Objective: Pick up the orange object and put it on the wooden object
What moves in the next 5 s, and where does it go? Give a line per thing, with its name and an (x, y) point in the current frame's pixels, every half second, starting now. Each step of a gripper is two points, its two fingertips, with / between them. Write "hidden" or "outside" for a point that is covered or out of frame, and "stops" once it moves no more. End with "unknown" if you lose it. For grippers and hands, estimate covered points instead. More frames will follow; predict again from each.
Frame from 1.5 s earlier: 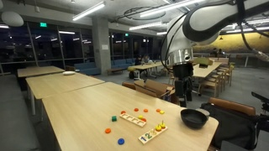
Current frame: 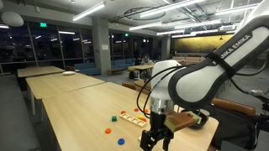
gripper: (164, 149)/outside outside outside outside outside outside outside outside outside outside outside

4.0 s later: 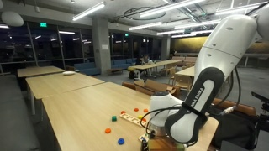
orange ring: hidden hidden hidden hidden hidden hidden hidden (153, 147) (150, 144) (144, 139) (140, 136)
gripper: outside outside outside outside outside outside outside outside (152, 142)/(145, 144) (147, 135)/(140, 137) (142, 136)/(135, 138)

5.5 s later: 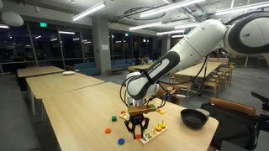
orange ring: (138, 137) (140, 137) (140, 134) (138, 132) (138, 130) (142, 128) (143, 131) (143, 134) (144, 135) stops
gripper: (142, 137)/(135, 139) (143, 137)/(137, 138) (144, 135)/(137, 136) (141, 133)/(134, 133) (142, 133)/(136, 131) (145, 129)/(139, 128) (146, 132)/(140, 132) (146, 135)/(140, 135) (148, 137)/(141, 137) stops

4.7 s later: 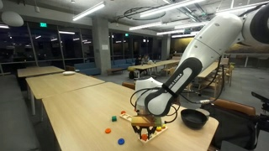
gripper: (148, 138)/(141, 138) (146, 138)/(140, 138) (146, 138)/(139, 138) (146, 137)/(139, 137) (146, 137)/(139, 136) (146, 137)/(139, 137) (147, 138)/(140, 137) (147, 138)/(140, 138) (148, 138)/(141, 138) (151, 141)/(144, 141) (153, 142)/(143, 141)

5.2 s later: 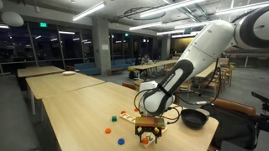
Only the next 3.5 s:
gripper: (155, 142)/(142, 142) (159, 137)/(143, 135) (172, 128)/(157, 130) (189, 110)/(178, 117) (193, 98)/(189, 107) (194, 102)/(194, 110) stops

